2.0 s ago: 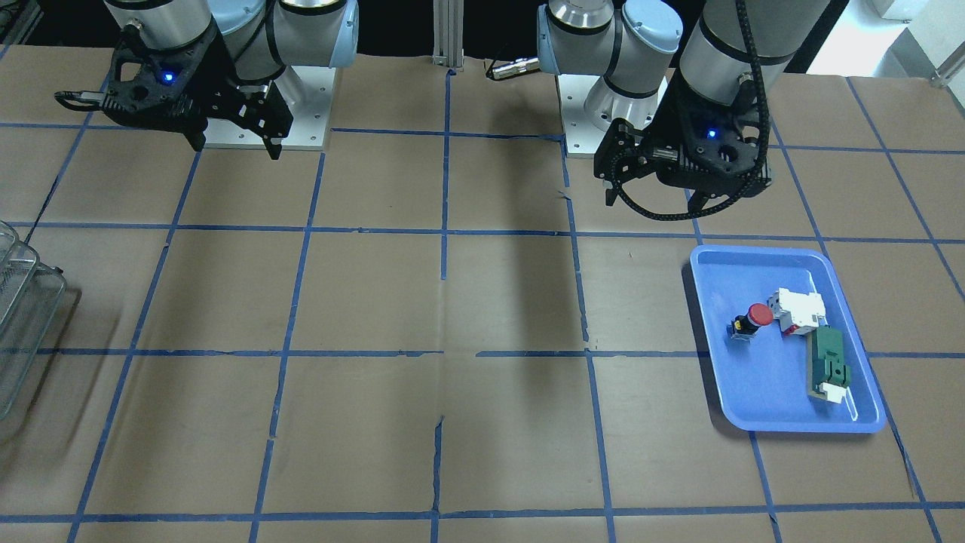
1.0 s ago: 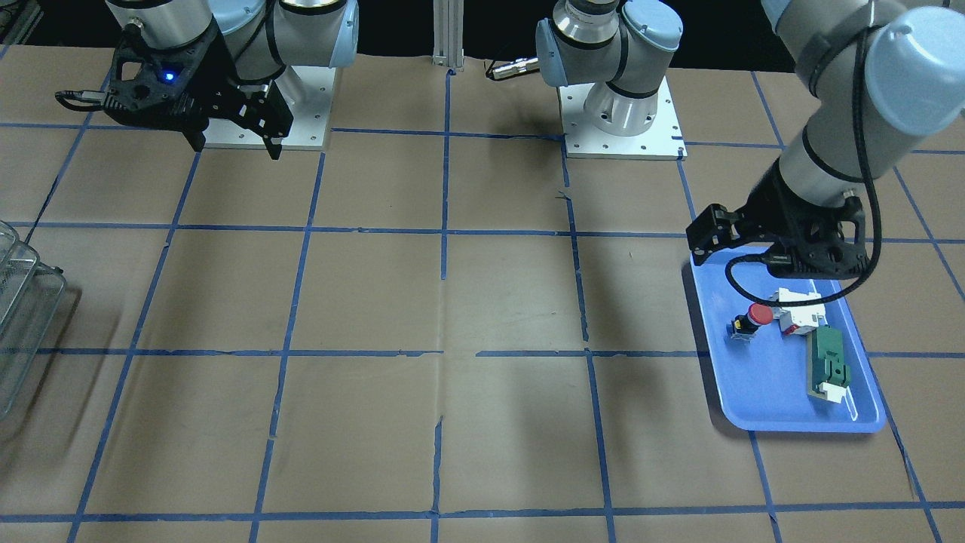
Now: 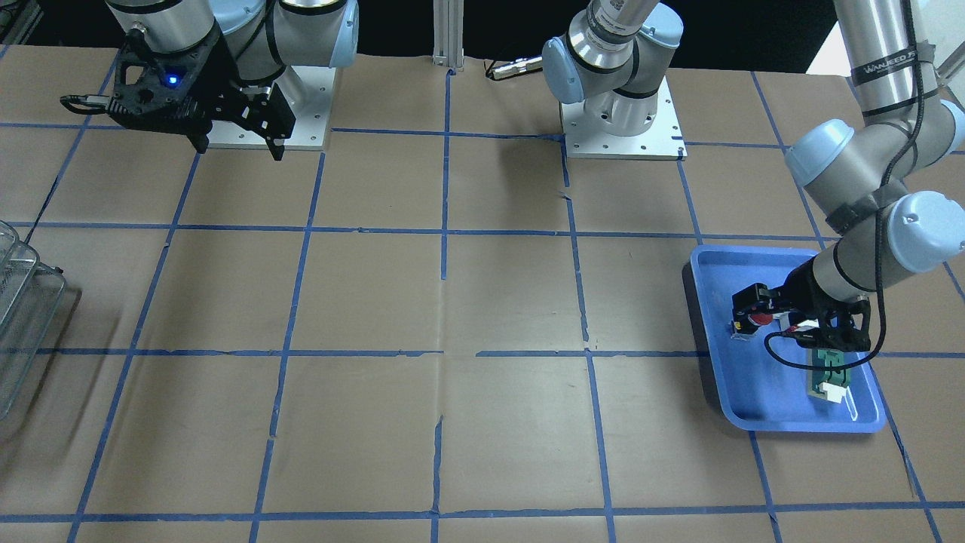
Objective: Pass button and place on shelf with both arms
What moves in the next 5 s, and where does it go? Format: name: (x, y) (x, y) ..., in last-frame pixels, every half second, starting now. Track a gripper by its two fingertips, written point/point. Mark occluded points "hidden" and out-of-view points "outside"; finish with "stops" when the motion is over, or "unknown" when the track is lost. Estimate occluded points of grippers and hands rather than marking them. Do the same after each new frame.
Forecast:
red push button: (751, 320) (750, 320) (748, 320) (693, 317) (594, 281) (470, 226) (425, 196) (392, 167) (382, 158) stops
robot's left gripper: (790, 317)/(739, 313) (775, 319)/(738, 317) (765, 318)/(742, 316) (729, 323)/(708, 317) (619, 293)/(604, 281) (496, 231)/(484, 215) (450, 202)/(439, 185) (418, 179)/(407, 162) (405, 166)/(396, 150) stops
robot's right gripper: (276, 156)/(208, 149) (277, 156)/(209, 149) (277, 156)/(209, 149) (281, 160)/(216, 155) (267, 170)/(221, 165) (269, 188)/(250, 176) (241, 199)/(247, 172) (245, 201)/(269, 160) (257, 202)/(290, 151) (276, 200)/(308, 138) (327, 175)/(349, 119)

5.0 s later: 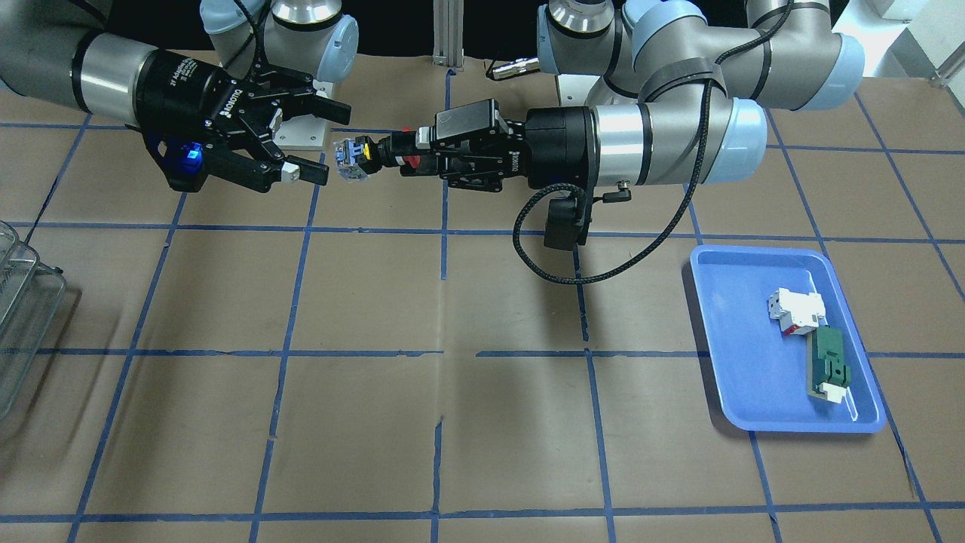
red push button: (375, 154) (375, 154) (375, 152) (375, 152) (375, 152) (375, 150) (373, 146) (370, 141) (333, 169) (297, 196) hidden
robot's left gripper: (402, 167)/(394, 150) (402, 167)/(393, 149) (402, 165)/(393, 148) (401, 165)/(393, 148) (401, 166)/(392, 148) (401, 166)/(392, 148) (400, 164)/(391, 146) (399, 162)/(389, 143) (415, 171)/(397, 133) (453, 211)/(422, 187) (548, 265)/(501, 266)
robot's right gripper: (328, 175)/(349, 119) (336, 179)/(356, 120) (334, 182)/(355, 120) (334, 184)/(356, 123) (343, 182)/(364, 120) (350, 181)/(369, 120) (366, 167)/(374, 139) (367, 163)/(375, 138) (365, 163)/(372, 140) (319, 193)/(329, 174) (211, 232)/(217, 223)

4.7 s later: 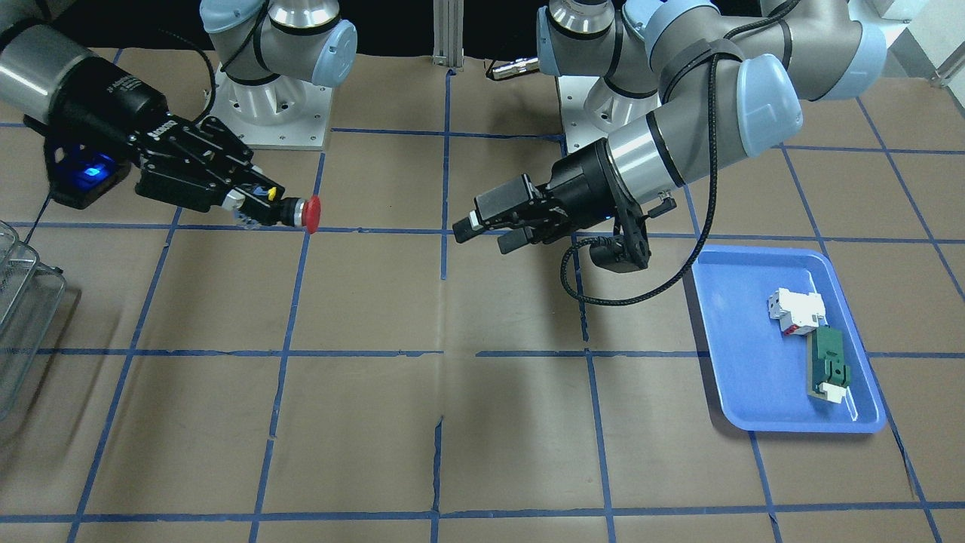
robot's left gripper: (497, 245)/(458, 234) (587, 264)/(534, 272) (655, 234)/(587, 238) (676, 225)/(602, 219) (676, 215)/(602, 209) stops
robot's right gripper: (272, 213)/(282, 199) (141, 243)/(140, 237) (24, 231)/(10, 226) outside outside outside outside outside outside (164, 185)/(92, 185) (260, 158)/(190, 164)

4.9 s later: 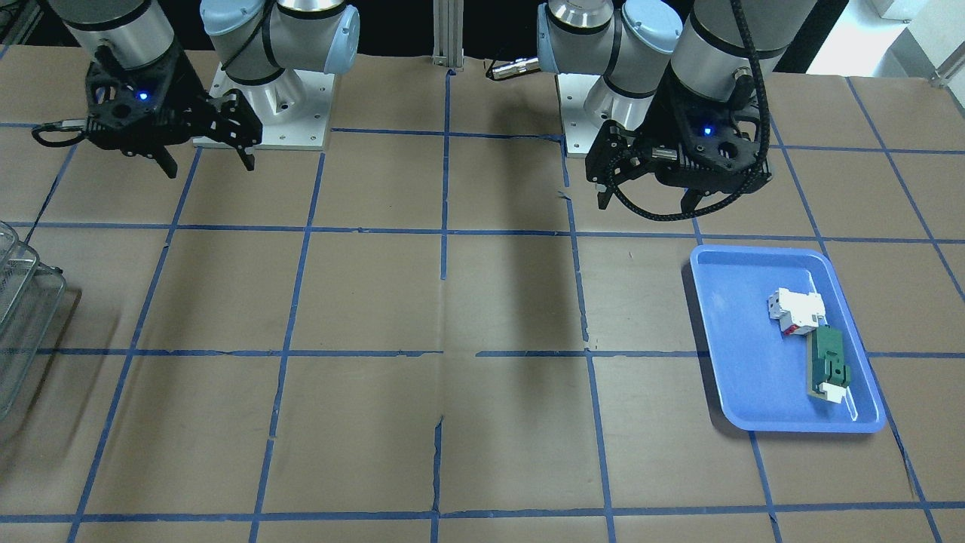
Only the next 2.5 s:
robot's right gripper: (248, 166)/(177, 172) (271, 132)/(202, 139) (262, 146)/(189, 153) (271, 158)/(196, 163) (268, 169)/(193, 173) (266, 171)/(192, 175)

